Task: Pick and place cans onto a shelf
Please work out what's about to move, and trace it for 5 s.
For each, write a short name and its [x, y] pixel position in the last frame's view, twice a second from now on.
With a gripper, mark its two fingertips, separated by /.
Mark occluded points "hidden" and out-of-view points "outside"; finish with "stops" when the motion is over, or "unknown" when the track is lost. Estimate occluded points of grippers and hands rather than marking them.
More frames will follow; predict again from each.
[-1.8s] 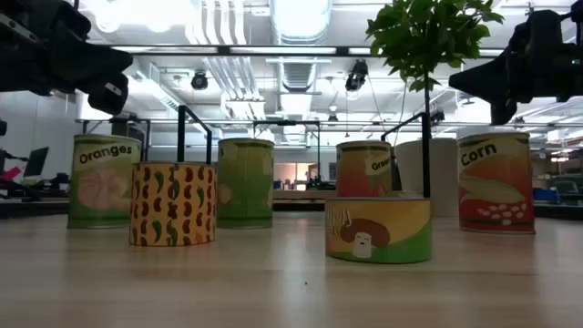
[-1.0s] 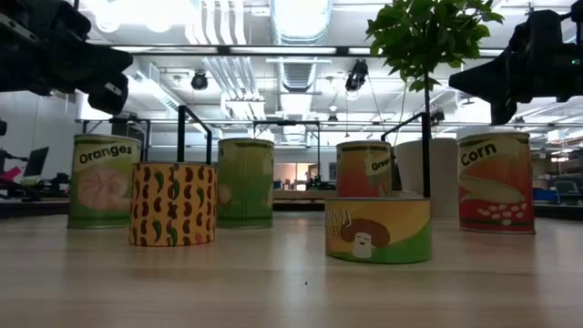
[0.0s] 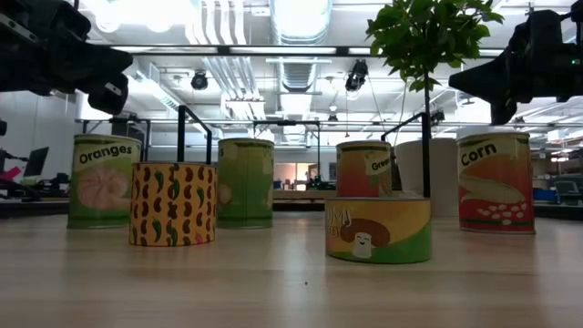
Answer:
robot's left gripper: [129, 60]/[129, 60] [129, 60]/[129, 60] [129, 60]/[129, 60] [129, 60]/[129, 60] [128, 17]/[128, 17] outside outside outside [200, 64]/[200, 64] [240, 88]/[240, 82] [248, 121]/[250, 114]
robot's right gripper: [449, 92]/[448, 92] [449, 92]/[448, 92] [449, 92]/[448, 92] [449, 92]/[448, 92] [451, 87]/[451, 88] [449, 60]/[449, 61] [460, 17]/[459, 18] [462, 8]/[461, 9] outside [463, 0]/[462, 1] [463, 3]/[462, 3]

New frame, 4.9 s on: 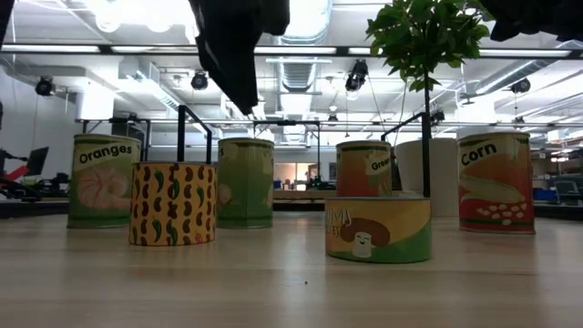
green pears can: [245, 183] [245, 183] [245, 183] [245, 183] [255, 164] [265, 144] [266, 146] [265, 154] [264, 160] stops
robot's left gripper: [248, 113]/[251, 106] [250, 132]/[252, 130] [250, 145]/[251, 146] [247, 150]/[247, 151] [268, 104]/[253, 102] [276, 106]/[267, 108] [270, 127]/[262, 131] [272, 135]/[264, 140] [272, 133]/[262, 138] [275, 112]/[269, 114] [267, 119]/[267, 119]

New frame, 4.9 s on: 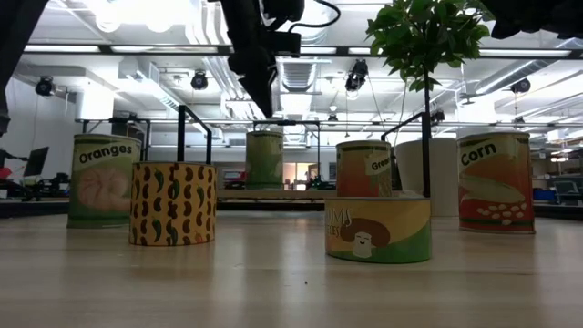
green pears can: [264, 160] [259, 161] [255, 162] [255, 162] [255, 162] [251, 163] [244, 163] [244, 163] [240, 165] stops
robot's left gripper: [270, 115]/[270, 115] [254, 132]/[254, 132] [250, 125]/[250, 125] [277, 126]/[277, 126] [260, 136]/[260, 136] [246, 144]/[246, 144] [249, 129]/[249, 129] [248, 142]/[248, 142] stops

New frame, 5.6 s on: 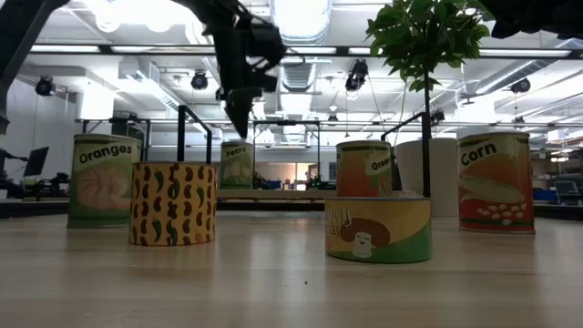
red-orange green beans can: [364, 182] [364, 182] [364, 182] [364, 182] [364, 182] [364, 182] [364, 182] [364, 182] [347, 165] [317, 136] [288, 107]
robot's left gripper: [246, 135]/[246, 135] [317, 38]/[317, 38] outside outside outside outside outside outside outside outside outside
robot's right gripper: [463, 2]/[462, 3] [463, 2]/[462, 3] [439, 14]/[438, 14] outside [375, 48]/[375, 48] [370, 85]/[369, 85] [362, 115]/[360, 118] [373, 141]/[365, 143] [368, 163]/[358, 162] [349, 144]/[348, 147] [284, 84]/[293, 94]

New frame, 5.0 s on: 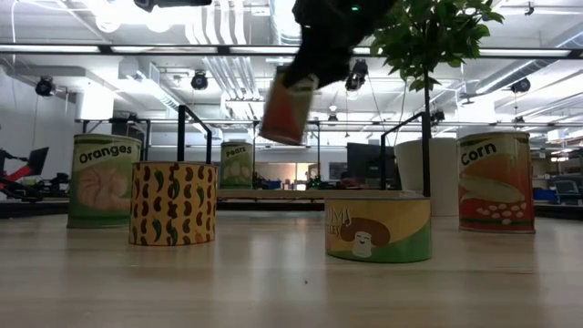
red-orange green beans can: [288, 107] [256, 135] [249, 156] [250, 159] [250, 159] [248, 159] [238, 159] stops
robot's right gripper: [284, 84]/[293, 94] [250, 124]/[262, 124] [244, 137]/[257, 137] [253, 104]/[266, 107] [289, 121]/[291, 121] [280, 151]/[280, 151] [263, 148]/[263, 148] [245, 142]/[245, 142] [242, 134]/[242, 134] [244, 124]/[244, 124] [264, 147]/[264, 147]

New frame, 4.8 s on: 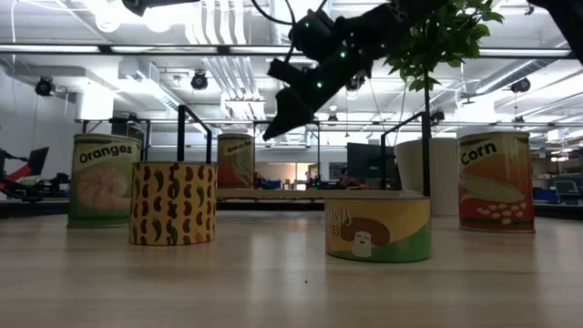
robot's left gripper: outside outside outside outside outside [215, 10]/[215, 10] [121, 93]/[121, 93] [102, 116]/[111, 113] [98, 130]/[127, 126] [101, 141]/[132, 136] [99, 156]/[126, 154]
robot's right gripper: [266, 135]/[266, 135] [257, 144]/[257, 144] [252, 138]/[252, 138] [262, 103]/[262, 103] [322, 71]/[322, 71] [370, 28]/[370, 28] [376, 13]/[376, 13] [376, 14]/[376, 14] stops

